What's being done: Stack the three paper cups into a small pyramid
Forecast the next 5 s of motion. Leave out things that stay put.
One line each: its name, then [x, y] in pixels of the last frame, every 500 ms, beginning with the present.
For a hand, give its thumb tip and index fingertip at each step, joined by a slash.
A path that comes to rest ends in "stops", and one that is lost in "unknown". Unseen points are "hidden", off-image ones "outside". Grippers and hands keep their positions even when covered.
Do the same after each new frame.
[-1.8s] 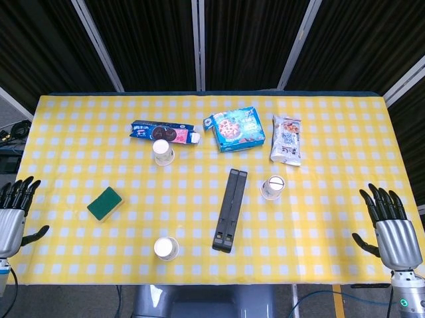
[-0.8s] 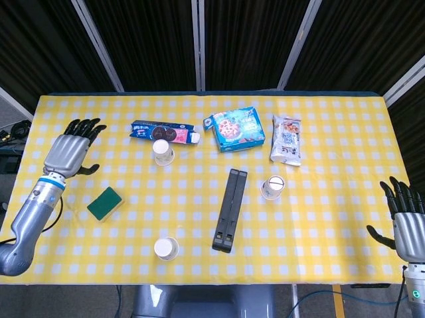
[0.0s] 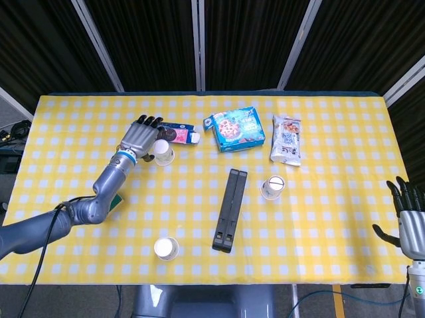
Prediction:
white paper cup: [163, 152] [163, 152] [164, 152] [172, 163] [189, 192] [193, 231] [191, 244] [187, 247] stops
left robot hand: [153, 157]/[163, 129] [155, 158]/[166, 131] [156, 158]/[166, 133] [163, 167]/[174, 144] [177, 197]/[194, 176] [184, 236]/[204, 220] [182, 250]/[205, 235] [178, 252]/[201, 239] [176, 253]/[204, 238] [169, 242]/[199, 222] [138, 222]/[159, 191]
right robot hand: [374, 225]/[387, 182] [374, 227]/[387, 183] [374, 227]/[387, 183] [373, 227]/[387, 183] [371, 229]/[385, 184] [371, 229]/[385, 185] [373, 229]/[387, 185] [373, 230]/[388, 186] [373, 231]/[389, 187] [373, 231]/[388, 187] [367, 230]/[379, 186]

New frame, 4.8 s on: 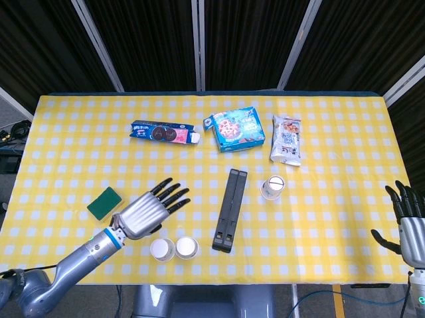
white paper cup with black line: [273, 187] [273, 187] [273, 187] [273, 187] [273, 187] [272, 189] [260, 190] [232, 204] [202, 230] [185, 244] [175, 249]
left robot hand: [161, 226]/[189, 200] [103, 215]/[114, 178] [93, 213]/[99, 174] stops
right robot hand: [372, 231]/[386, 186] [359, 229]/[368, 185] [325, 205]/[323, 169] [296, 193]/[290, 165] [286, 194]/[279, 170] [281, 194]/[276, 174] [270, 196]/[265, 175] [244, 209]/[236, 188] [216, 233]/[204, 213] [199, 246]/[185, 227] [190, 251]/[175, 232]

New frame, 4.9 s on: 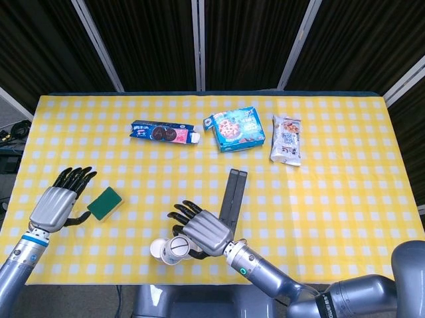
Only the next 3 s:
left robot hand: [90, 213]/[96, 173] [90, 213]/[97, 173] [89, 213]/[96, 173] [88, 213]/[94, 172] [86, 211]/[91, 171] [79, 214]/[80, 171] [74, 216]/[73, 171]
right robot hand: [190, 252]/[175, 233] [189, 248]/[175, 229] [188, 248]/[170, 227] [193, 242]/[172, 218] [233, 213]/[217, 183] [294, 209]/[289, 173] [333, 211]/[335, 171]

